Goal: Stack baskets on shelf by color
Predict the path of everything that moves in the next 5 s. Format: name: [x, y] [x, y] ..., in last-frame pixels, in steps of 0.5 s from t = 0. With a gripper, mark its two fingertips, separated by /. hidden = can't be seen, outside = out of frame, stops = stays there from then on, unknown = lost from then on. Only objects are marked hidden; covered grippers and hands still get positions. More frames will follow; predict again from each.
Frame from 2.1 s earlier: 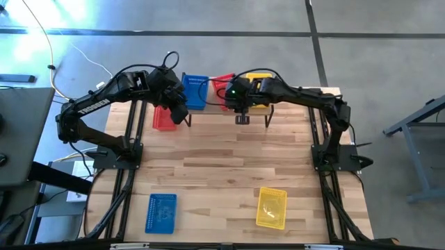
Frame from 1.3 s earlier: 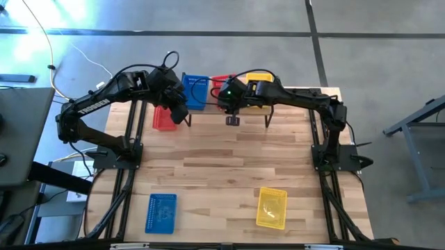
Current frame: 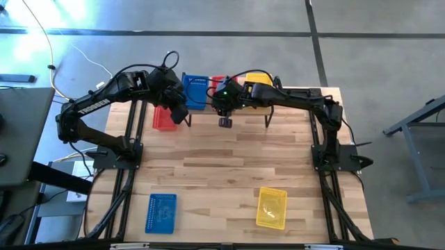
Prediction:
yellow plastic basket: [272, 208] [272, 208] [272, 208] [272, 208] [272, 208] [272, 208] [272, 208] [272, 208] [269, 200] [259, 166] [254, 128]
robot's left gripper: [185, 104]/[187, 106] [185, 104]/[187, 106] [185, 105]/[187, 108] [182, 105]/[184, 108] [183, 109]/[184, 112] [184, 121]/[186, 124] [182, 145]/[183, 148] [179, 150]/[180, 154] [177, 147]/[178, 151] [180, 135]/[181, 139] [180, 132]/[181, 136]
robot's right gripper: [214, 110]/[214, 106] [221, 107]/[222, 103] [237, 129]/[238, 125] [250, 144]/[251, 140] [266, 172]/[267, 167] [273, 207]/[274, 202] [274, 225]/[275, 218] [273, 231]/[273, 224] [270, 221]/[270, 221] [257, 189]/[257, 189] [253, 135]/[253, 135]

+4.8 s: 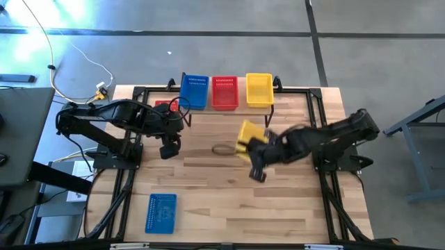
yellow plastic basket: [252, 142] [258, 107] [263, 79] [262, 83] [260, 86] [259, 90] stops
robot's left gripper: [180, 132]/[181, 136] [180, 135]/[180, 139] [180, 135]/[181, 139] [180, 135]/[181, 139] [180, 135]/[181, 139] [179, 142]/[179, 147] [170, 165]/[170, 173] [157, 195]/[156, 203] [158, 220]/[157, 228] [162, 229]/[160, 237] [161, 230]/[159, 238]
robot's right gripper: [251, 158]/[251, 158] [258, 104]/[258, 104] [267, 97]/[267, 97] [264, 100]/[264, 100] [264, 100]/[264, 96] [259, 100]/[261, 94] [252, 115]/[255, 109] [251, 130]/[253, 123] [251, 135]/[253, 128] stops

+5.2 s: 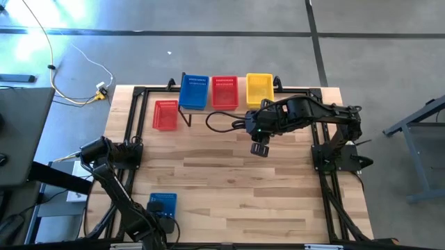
blue plastic basket: [161, 212] [165, 208] [171, 172] [173, 127] [178, 88] [191, 86] [192, 88] [193, 90] stops
robot's left gripper: [159, 227]/[159, 233] [163, 227]/[163, 227] [168, 189]/[168, 189] [170, 143]/[170, 143] [173, 106]/[173, 106] [188, 102]/[188, 102] [187, 101]/[187, 101] [188, 101]/[188, 102] [188, 99]/[188, 104] [175, 99]/[176, 107] [162, 113]/[164, 120]
robot's right gripper: [251, 135]/[253, 128] [251, 134]/[253, 128] [250, 131]/[252, 124] [249, 128]/[252, 121] [249, 124]/[252, 118] [249, 118]/[253, 113] [249, 118]/[253, 112] [249, 118]/[253, 112] [249, 118]/[253, 112] [249, 118]/[253, 112] [251, 110]/[255, 104]

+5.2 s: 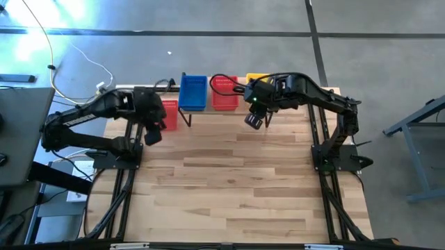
red plastic basket: [165, 115] [165, 115] [165, 115] [165, 115] [165, 115] [165, 115] [167, 117] [168, 118] [171, 127] [177, 147] [184, 167]
robot's left gripper: [161, 122]/[163, 128] [166, 127]/[168, 133] [171, 126]/[172, 133] [172, 126]/[170, 133] [166, 124]/[165, 131] [165, 125]/[164, 131] [164, 128]/[164, 129] [158, 130]/[158, 130] [167, 140]/[167, 140] [168, 167]/[168, 167] [173, 181]/[173, 181]
robot's right gripper: [252, 108]/[255, 102] [253, 105]/[256, 100] [253, 105]/[256, 100] [250, 104]/[254, 99] [250, 104]/[253, 99] [250, 104]/[253, 99] [250, 104]/[253, 99] [249, 104]/[253, 99] [248, 108]/[252, 103] [245, 121]/[247, 116] [233, 142]/[233, 136]

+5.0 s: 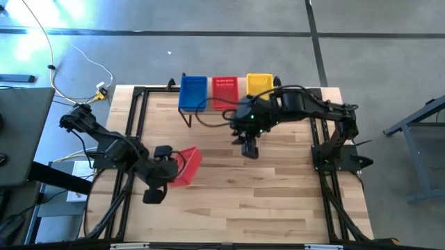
red plastic basket: [184, 167] [185, 159] [187, 152] [189, 145] [189, 143] [190, 142] [194, 144] [202, 148] [210, 153] [215, 137] [220, 108]
robot's left gripper: [173, 181]/[173, 181] [181, 168]/[181, 168] [180, 161]/[180, 161] [181, 159]/[181, 159] [183, 156]/[183, 156] [185, 154]/[184, 155] [184, 155]/[184, 155] [181, 158]/[178, 164] [183, 166]/[180, 172] [184, 156]/[183, 163] [180, 126]/[180, 134]
robot's right gripper: [233, 142]/[233, 136] [219, 151]/[222, 145] [208, 151]/[213, 148] [205, 149]/[210, 147] [205, 141]/[211, 141] [208, 138]/[210, 138] [209, 137]/[209, 137] [210, 137]/[210, 137] [222, 140]/[222, 140] [223, 130]/[223, 130] [229, 95]/[229, 95]

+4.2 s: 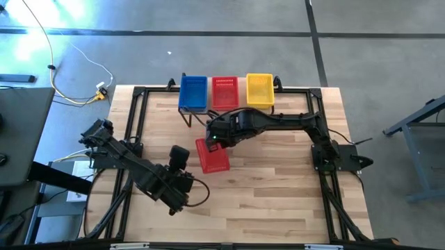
red plastic basket: [213, 155] [217, 125] [222, 96] [227, 89] [230, 88] [227, 89] [228, 89] [227, 90] stops
robot's left gripper: [185, 165]/[182, 171] [183, 143]/[182, 151] [179, 117]/[180, 125] [179, 107]/[180, 114] [178, 107]/[180, 114] [179, 108]/[181, 115] [179, 108]/[181, 115] [179, 108]/[181, 115] [180, 108]/[181, 115] [180, 112]/[182, 118] [182, 125]/[183, 132]
robot's right gripper: [223, 141]/[223, 141] [228, 117]/[228, 117] [232, 84]/[232, 84] [241, 74]/[241, 74] [240, 78]/[240, 78] [239, 79]/[239, 79] [239, 78]/[239, 78] [239, 80]/[240, 80] [239, 78]/[242, 78] [231, 88]/[234, 87] [215, 86]/[217, 84]

